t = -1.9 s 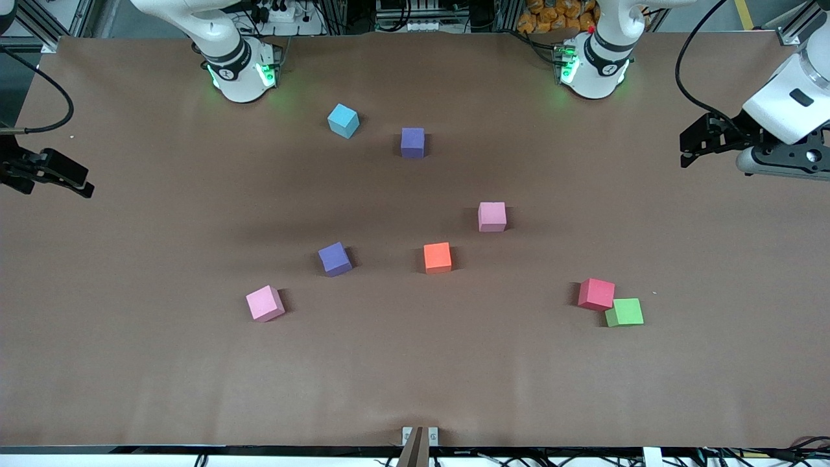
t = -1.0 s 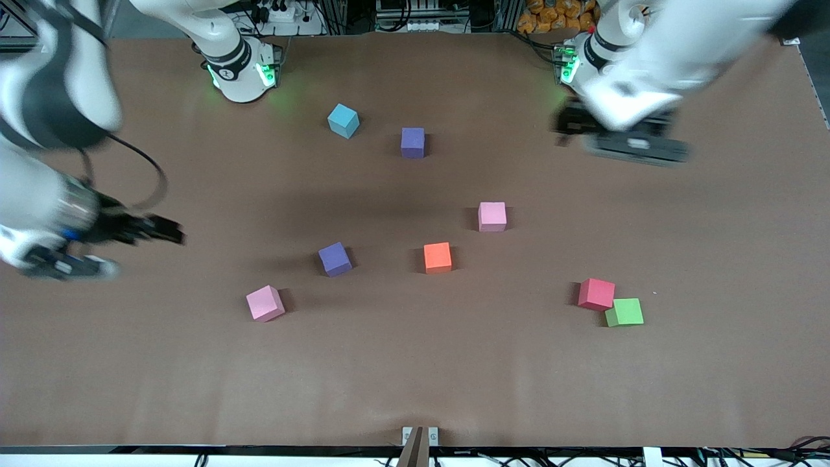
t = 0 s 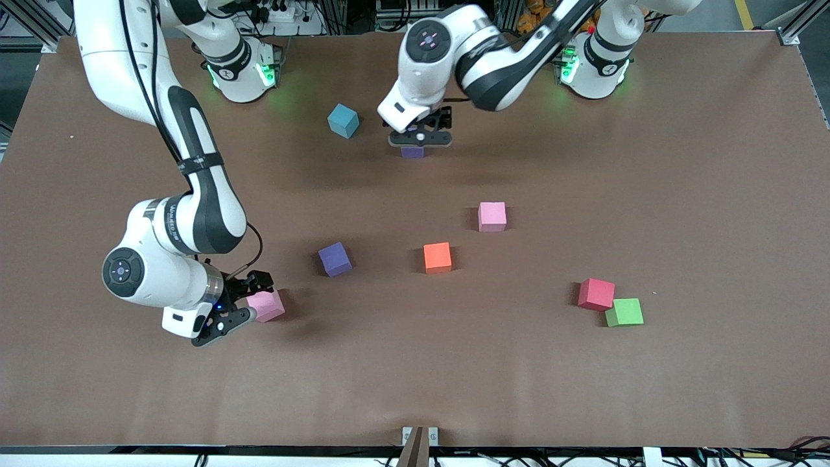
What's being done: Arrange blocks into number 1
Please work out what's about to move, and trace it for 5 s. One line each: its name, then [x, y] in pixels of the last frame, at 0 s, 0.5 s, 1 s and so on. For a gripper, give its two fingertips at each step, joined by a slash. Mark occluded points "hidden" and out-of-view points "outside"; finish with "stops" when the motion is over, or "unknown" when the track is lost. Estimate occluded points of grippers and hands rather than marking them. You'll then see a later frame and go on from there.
purple block: [412, 143] [412, 143] [412, 143] [412, 143] [411, 137] [409, 124] hidden [409, 119] stops
pink block: [265, 304] [265, 304] [265, 304] [265, 304] [262, 305] [255, 307] [257, 295] [283, 248] [337, 193] [387, 155] [406, 145]
robot's left gripper: [397, 131]/[434, 131] [390, 131]/[423, 134] [394, 137]/[426, 139] [399, 143]/[425, 142] [401, 136]/[420, 134] [399, 120]/[417, 119] [393, 122]/[423, 121] [401, 156]/[434, 152] [447, 201]/[481, 197] [478, 220]/[513, 218] [482, 220]/[517, 219]
robot's right gripper: [236, 308]/[269, 289] [230, 314]/[263, 297] [234, 319]/[266, 303] [243, 321]/[275, 304] [249, 317]/[280, 301] [239, 314]/[263, 303] [248, 304]/[269, 297] [270, 249]/[291, 243] [326, 192]/[347, 188] [378, 158]/[398, 156] [395, 144]/[415, 142]

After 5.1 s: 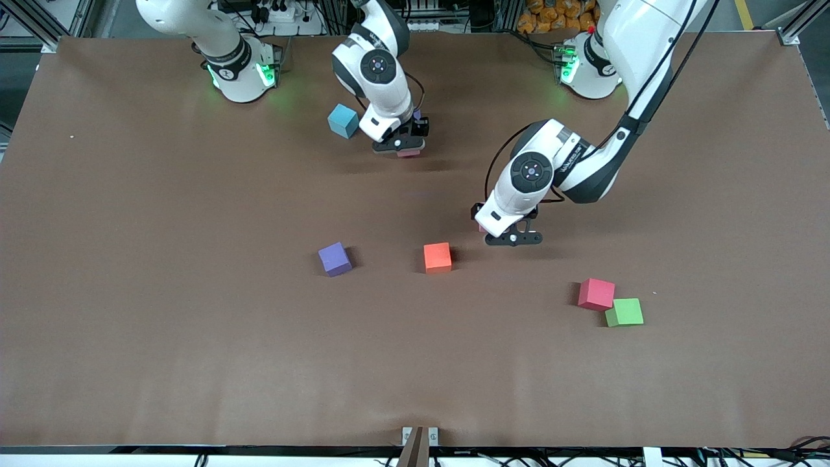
pink block: [492, 217] hidden hidden hidden [430, 184] [418, 175] [412, 167] [411, 163] stops
purple block: [335, 259] [335, 259] [335, 259] [335, 259] [335, 259] [335, 259] [333, 259] [328, 259] [316, 253] [337, 220] [370, 201]
robot's left gripper: [482, 220]/[516, 219] [478, 219]/[512, 218] [478, 220]/[505, 220] [453, 211]/[476, 211] [416, 183]/[438, 184] [405, 170]/[426, 172] [403, 167]/[423, 168] [401, 164]/[422, 165] [393, 166]/[423, 167] [407, 205]/[441, 203] [432, 240]/[467, 238]
robot's right gripper: [397, 141]/[416, 139] [394, 137]/[424, 133] [364, 172]/[397, 170] [316, 234]/[351, 229] [297, 273]/[332, 265] [310, 271]/[343, 261] [318, 268]/[350, 257] [318, 271]/[338, 265] [304, 257]/[325, 254] [330, 220]/[350, 219] [375, 193]/[395, 190]

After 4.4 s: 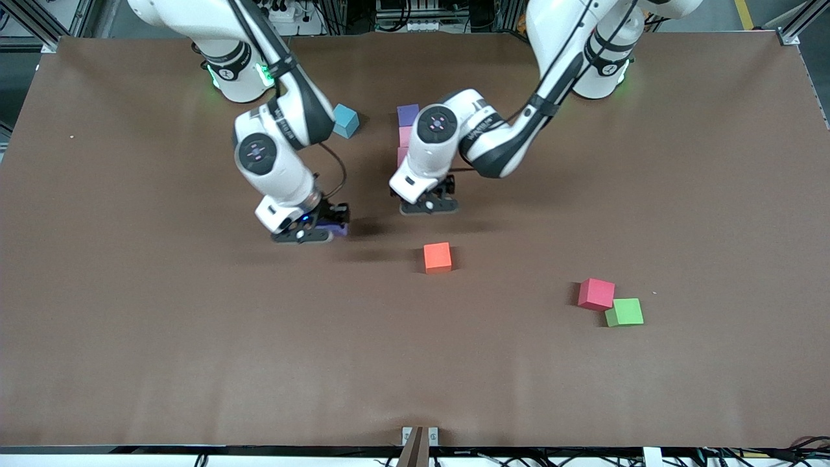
purple block: [332, 223] [365, 204] [399, 185] [411, 178] [411, 178] [411, 178] hidden hidden hidden hidden hidden
orange block: [437, 257] [437, 257] [437, 257] [437, 257] [437, 257] [435, 255] [422, 233] [413, 214] [411, 204] stops
robot's left gripper: [402, 199]/[436, 197] [430, 236]/[465, 234] [430, 259]/[465, 257] [425, 263]/[459, 260] [423, 263]/[456, 260] [423, 260]/[445, 259] [410, 239]/[432, 237] [401, 219]/[422, 218] [400, 207]/[420, 205] stops
robot's right gripper: [322, 226]/[342, 225] [371, 194]/[391, 192] [395, 189]/[414, 188] [398, 182]/[426, 180] [350, 205]/[385, 203] [276, 224]/[312, 211] [187, 234]/[232, 223] [64, 203]/[114, 200] [16, 172]/[70, 176] stops

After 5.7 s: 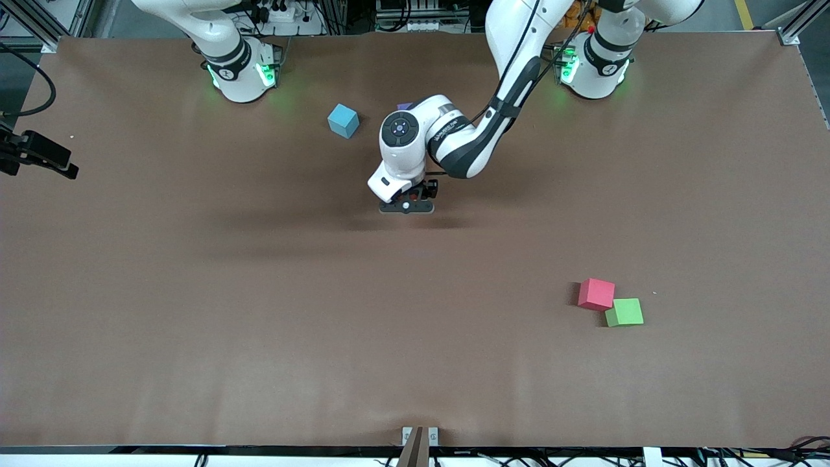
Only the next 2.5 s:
robot's left gripper: [398, 201]/[422, 200] [381, 201]/[416, 200] [413, 213]/[454, 209] [543, 224]/[591, 224] [647, 203]/[699, 203] [681, 171]/[736, 169]

